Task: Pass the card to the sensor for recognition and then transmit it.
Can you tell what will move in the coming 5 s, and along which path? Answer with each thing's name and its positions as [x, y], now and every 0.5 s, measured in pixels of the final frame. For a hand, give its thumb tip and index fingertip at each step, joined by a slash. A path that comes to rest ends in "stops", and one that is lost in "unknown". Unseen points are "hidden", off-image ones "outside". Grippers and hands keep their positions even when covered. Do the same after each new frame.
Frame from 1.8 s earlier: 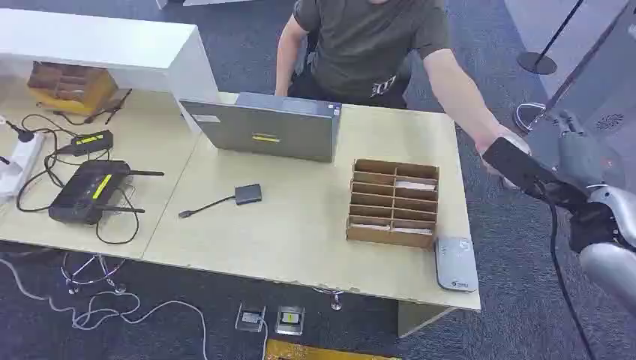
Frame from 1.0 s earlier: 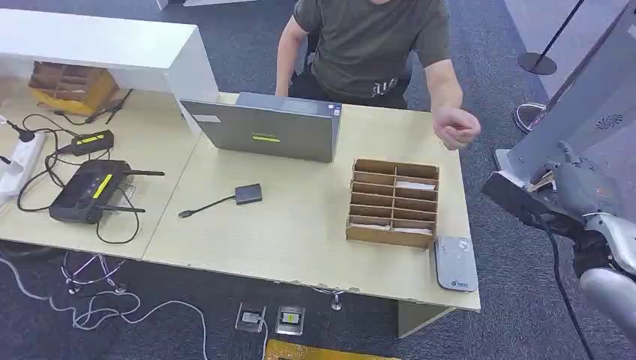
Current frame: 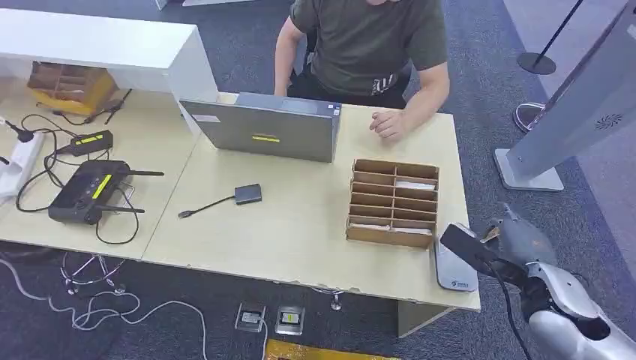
gold printed card: [491, 235] [481, 243] [473, 251] [478, 253] [483, 246] [477, 208] [471, 170] [443, 148] [424, 129] [398, 121] [375, 127]
five-fingered robot hand: [484, 241]/[492, 226] [475, 248]/[479, 235] [467, 256]/[468, 243] [473, 257]/[475, 245] [478, 250]/[482, 238] [473, 213]/[479, 198] [469, 175]/[476, 158] [444, 152]/[448, 132] [416, 147]/[429, 111] [400, 149]/[417, 105] [410, 171]/[427, 130]
human hand on the right: [374, 116]/[371, 127] [374, 117]/[371, 129] [374, 118]/[371, 130] [374, 119]/[371, 131] [376, 119]/[374, 131] [387, 115]/[389, 127] [398, 111]/[404, 124] [413, 125]/[433, 140] [410, 114]/[415, 128] [398, 113]/[396, 124] [379, 123]/[380, 132]

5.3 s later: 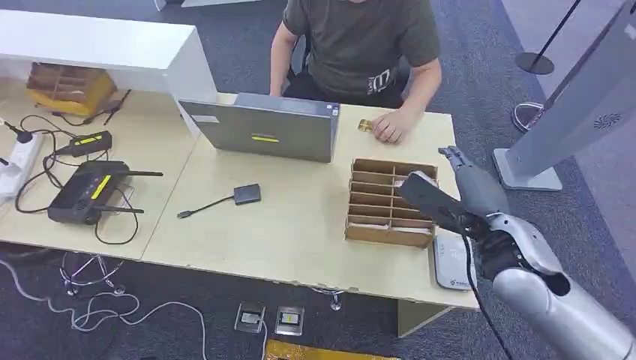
five-fingered robot hand: [422, 192]/[441, 150] [449, 230]/[474, 151] [426, 240]/[451, 177] [415, 253]/[440, 194] [413, 254]/[439, 198] [410, 253]/[438, 200] [408, 255]/[434, 202] [406, 255]/[431, 203] [403, 257]/[426, 204] [402, 254]/[420, 210] [406, 245]/[411, 227]
human hand on the right: [374, 123]/[376, 134] [373, 122]/[375, 134] [372, 122]/[374, 134] [371, 122]/[374, 135] [371, 123]/[374, 135] [372, 123]/[375, 136] [371, 123]/[375, 136] [370, 105]/[374, 114] [367, 62]/[373, 60] [366, 36]/[372, 28] outside

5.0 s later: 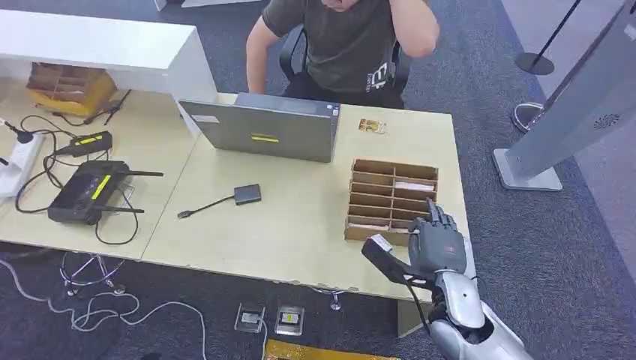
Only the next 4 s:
gold printed card: [410, 231] [407, 236] [413, 216] [419, 196] [424, 161] [422, 137] [403, 118] [392, 107] [376, 120]
five-fingered robot hand: [406, 245]/[411, 227] [403, 245]/[405, 231] [410, 225]/[412, 210] [416, 206]/[418, 190] [424, 169]/[425, 150] [422, 146]/[422, 126] [399, 131]/[401, 112] [383, 136]/[407, 91] [379, 151]/[412, 101]
human hand on the right: outside outside outside outside outside [405, 109]/[415, 130] [399, 106]/[408, 121] [399, 96]/[394, 116] [381, 112]/[379, 124]
human hand on the left: outside outside outside outside outside outside outside [157, 97]/[176, 103] [171, 101]/[185, 110]

